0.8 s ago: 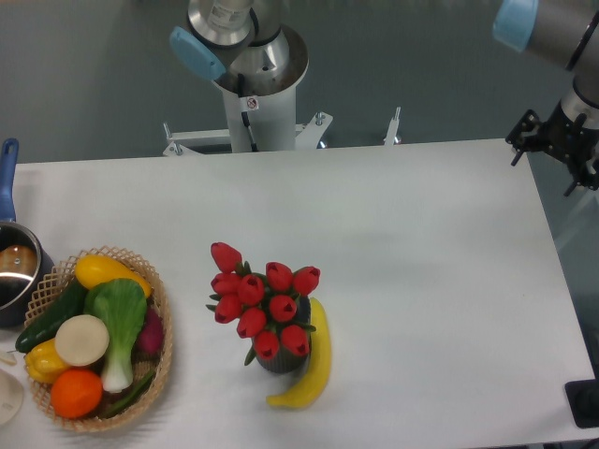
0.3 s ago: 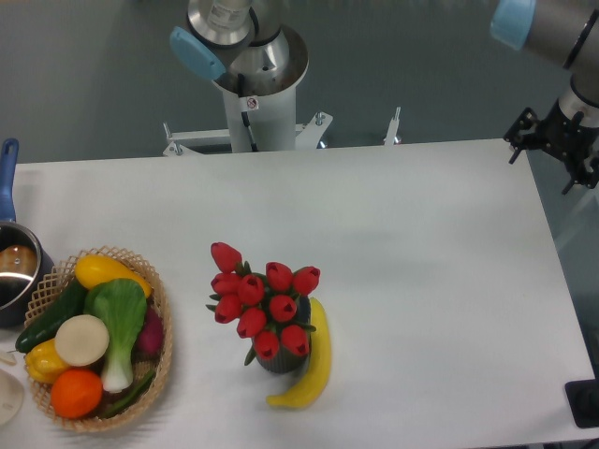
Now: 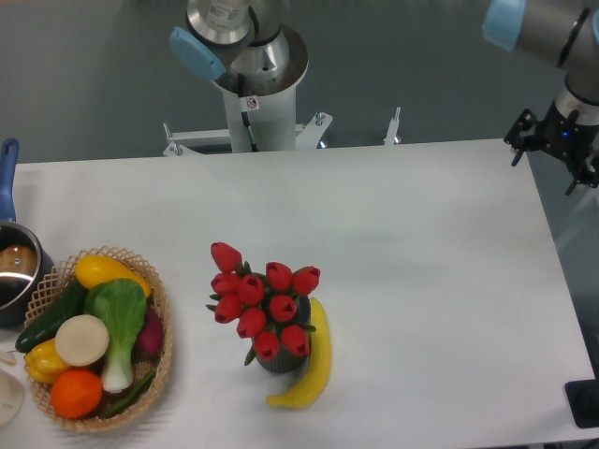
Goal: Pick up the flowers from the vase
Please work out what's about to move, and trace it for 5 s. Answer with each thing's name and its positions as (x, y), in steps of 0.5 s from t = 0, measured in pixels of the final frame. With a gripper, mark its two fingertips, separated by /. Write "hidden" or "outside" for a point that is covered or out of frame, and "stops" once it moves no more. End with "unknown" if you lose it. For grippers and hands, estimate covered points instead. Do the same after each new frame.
red tulip bouquet: (265, 305) (265, 305) (265, 305) (265, 305) (265, 305) (265, 307) (266, 309) (261, 306) (250, 278) (259, 254) (279, 229)
gripper: (564, 188)/(514, 161) (540, 183)/(487, 170) (450, 180)/(392, 167) (327, 232)/(277, 202) (320, 272)/(272, 239) (314, 303)/(265, 268) (281, 310)/(263, 296) (276, 303)/(276, 303) (262, 280)/(262, 280) (251, 257)/(251, 257) (289, 244)/(289, 244)

